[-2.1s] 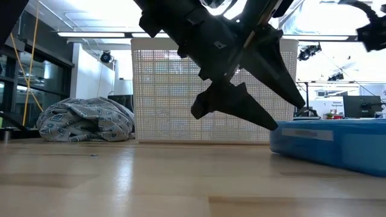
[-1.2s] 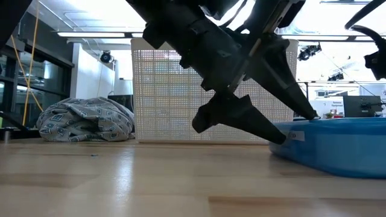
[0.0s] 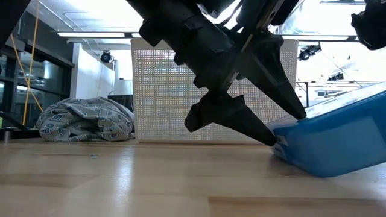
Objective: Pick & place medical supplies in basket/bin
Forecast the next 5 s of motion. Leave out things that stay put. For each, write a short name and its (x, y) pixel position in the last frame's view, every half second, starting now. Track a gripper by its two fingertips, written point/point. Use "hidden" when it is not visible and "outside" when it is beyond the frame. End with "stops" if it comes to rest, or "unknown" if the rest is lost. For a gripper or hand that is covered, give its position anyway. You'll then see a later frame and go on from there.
blue plastic first aid kit: (344, 129) (341, 112) (339, 94) (338, 102) (340, 128) (344, 146) stops
robot's right gripper: outside outside (296, 29)/(305, 47) (313, 38)/(321, 55) (323, 45)/(331, 61) (340, 55)/(348, 69) outside outside outside outside outside

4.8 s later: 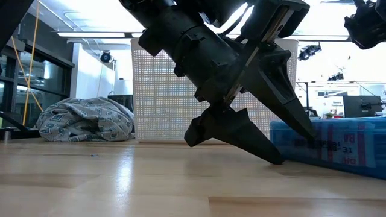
blue plastic first aid kit: (344, 146) (338, 147) (337, 147) (334, 148) (332, 148) (331, 147) (330, 145) (329, 143) (363, 90) (373, 88) (373, 87)
robot's left gripper: (283, 160)/(321, 132) (283, 160)/(323, 132) (281, 161)/(321, 133) (279, 163)/(319, 135) (279, 163)/(319, 135) (279, 163)/(318, 136) (278, 164)/(317, 137) (273, 166)/(312, 141) stops
robot's right gripper: outside outside outside outside outside (385, 107)/outside (370, 104)/(378, 123) (356, 99)/(363, 118) outside outside outside

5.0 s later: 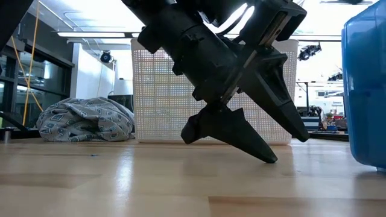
robot's left gripper: (272, 164)/(309, 141) (268, 167)/(305, 145) (259, 172)/(295, 151) (254, 175)/(292, 151) (244, 179)/(282, 157) stops

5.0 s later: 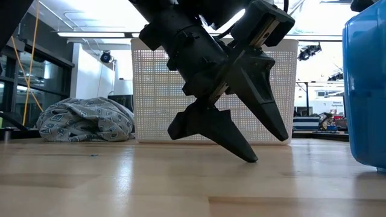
blue plastic first aid kit: (373, 87) (373, 87) (373, 87) (373, 87) (373, 87) (373, 87) (373, 87) (373, 87) (373, 87) (368, 90) (359, 71)

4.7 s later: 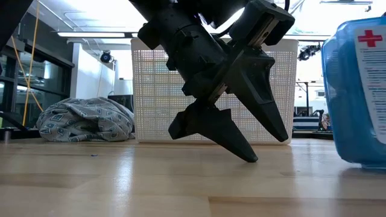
blue plastic first aid kit: (366, 92) (354, 57) (343, 22) (331, 6) (312, 4) (285, 5) (256, 5) (232, 6) (218, 38) (207, 64) (208, 79)
robot's left gripper: (245, 178)/(281, 158) (235, 180)/(271, 160) (211, 168)/(245, 149) (175, 166)/(209, 148) (156, 168)/(189, 152) (149, 169)/(180, 155) (109, 162)/(130, 152) (56, 139)/(60, 144) (60, 106)/(64, 102) (39, 76)/(39, 72) (39, 73)/(41, 72)
robot's right gripper: outside outside outside outside outside outside outside outside (224, 22)/(227, 25) (214, 45)/(217, 49) (215, 60)/(218, 64)

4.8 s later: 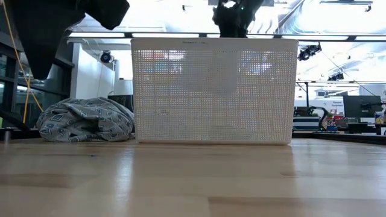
blue plastic first aid kit: (209, 75) (206, 83) (204, 91) (202, 99) (196, 104) (193, 105) (195, 108) stops
robot's left gripper: (34, 72)/(36, 71) (39, 73)/(41, 72) (39, 73)/(41, 72) (41, 74)/(40, 72) (41, 74)/(40, 72) (45, 74)/(46, 73) (51, 75)/(52, 74) stops
robot's right gripper: (215, 54)/(218, 57) (212, 67)/(215, 70) (209, 77)/(212, 80) (210, 78)/(213, 81) (215, 93)/(218, 96) (215, 98)/(218, 100) (222, 93)/(226, 93) (231, 90)/(234, 90) stops

